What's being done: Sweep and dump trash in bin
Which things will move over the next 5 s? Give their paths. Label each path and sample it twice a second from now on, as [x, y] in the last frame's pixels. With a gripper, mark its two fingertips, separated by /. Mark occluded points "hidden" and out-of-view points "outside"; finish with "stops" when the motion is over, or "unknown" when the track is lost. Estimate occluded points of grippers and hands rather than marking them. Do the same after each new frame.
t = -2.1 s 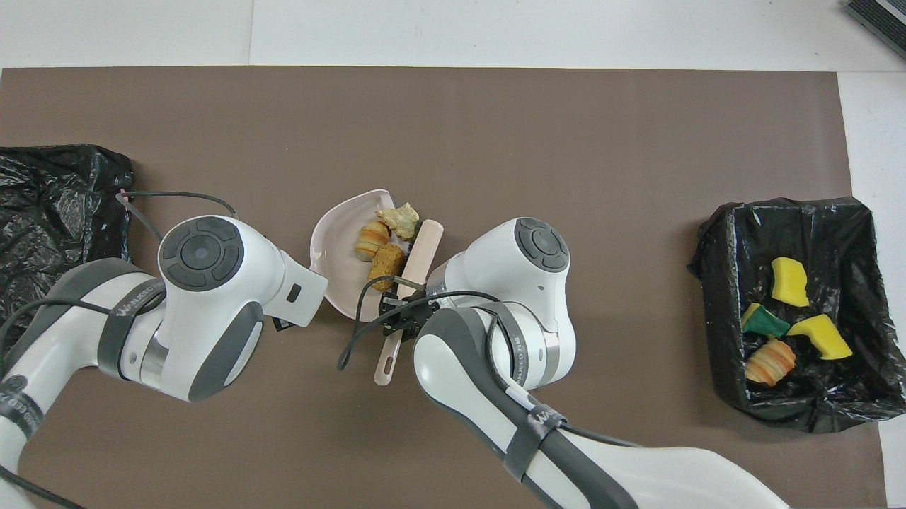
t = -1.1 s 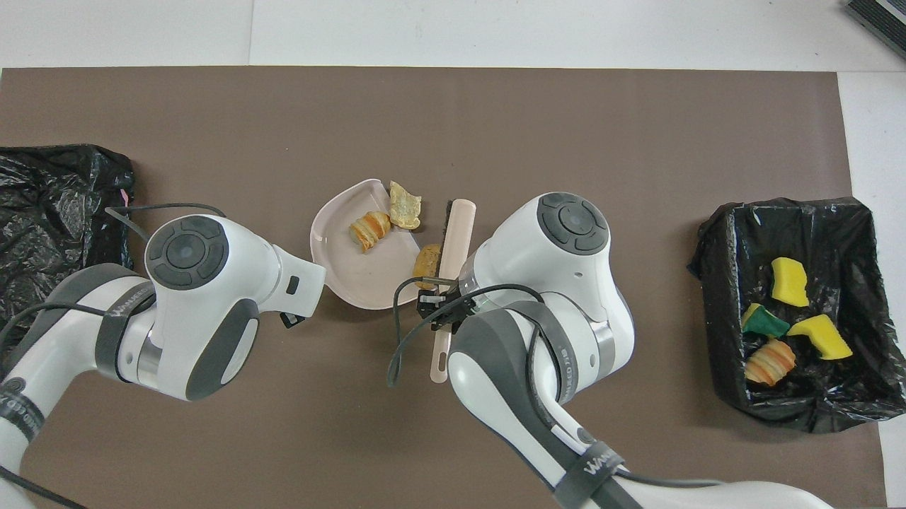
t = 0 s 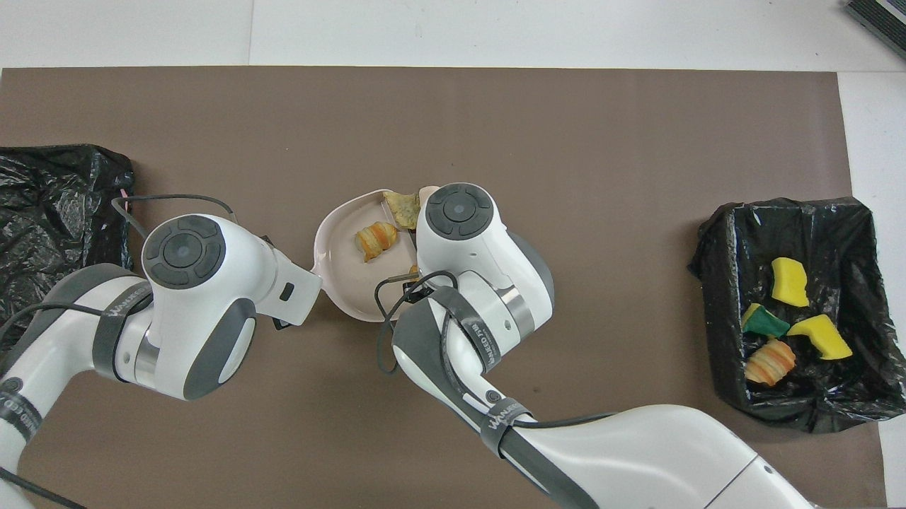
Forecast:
pale pink dustpan: [353, 259] [350, 259] [344, 253] [324, 221] [259, 207] [124, 202] [7, 222] [0, 272] hidden hidden hidden
pale pink hand brush: [426, 273] [391, 298] hidden hidden [430, 397] [422, 435] hidden [422, 437] stops
striped orange croissant: [377, 239] [347, 256] [343, 250] [315, 222] [244, 213] [111, 212] hidden hidden hidden hidden [0, 247]
pale yellow dumpling: [402, 211] [368, 226] [363, 222] [331, 189] [257, 173] [123, 169] hidden hidden [31, 260] [27, 260] [23, 260]
brown fried nugget: [416, 276] [377, 294] [381, 280] [359, 250] [295, 235] [167, 224] [9, 238] hidden [0, 276] [1, 287] [3, 299]
robot's left gripper: [290, 294]/[284, 277] [290, 294]/[284, 277] [287, 292]/[279, 275] [275, 274]/[264, 258] [189, 273]/[175, 257] [37, 277]/[20, 262] outside outside outside outside outside
robot's right gripper: [452, 301]/[438, 303] [420, 328]/[406, 332] [445, 326]/[430, 329] [472, 358]/[455, 360] [447, 445]/[430, 446] [434, 479]/[416, 480] [468, 429]/[411, 432] [556, 326]/[496, 340] [657, 270]/[599, 290] [782, 210]/[714, 222] [860, 219]/[785, 222]

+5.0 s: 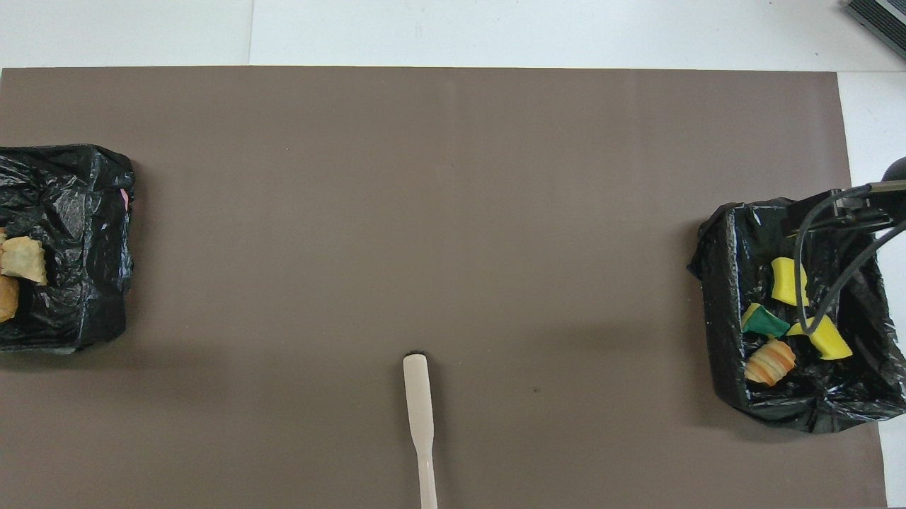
pale pink dustpan: hidden [34, 212] [163, 178] [329, 190] [410, 227] [422, 234] [426, 238] stops
robot's left gripper: outside outside [116, 246]/[91, 234] [314, 250]/[291, 247] [407, 277]/[388, 276] [422, 288]/[403, 286] [429, 294]/[410, 293] [438, 296]/[412, 297] [443, 296]/[389, 295] [349, 239]/[290, 243] [225, 258]/[156, 256]
robot's right gripper: [862, 224]/[787, 228] [854, 245]/[779, 245] stops

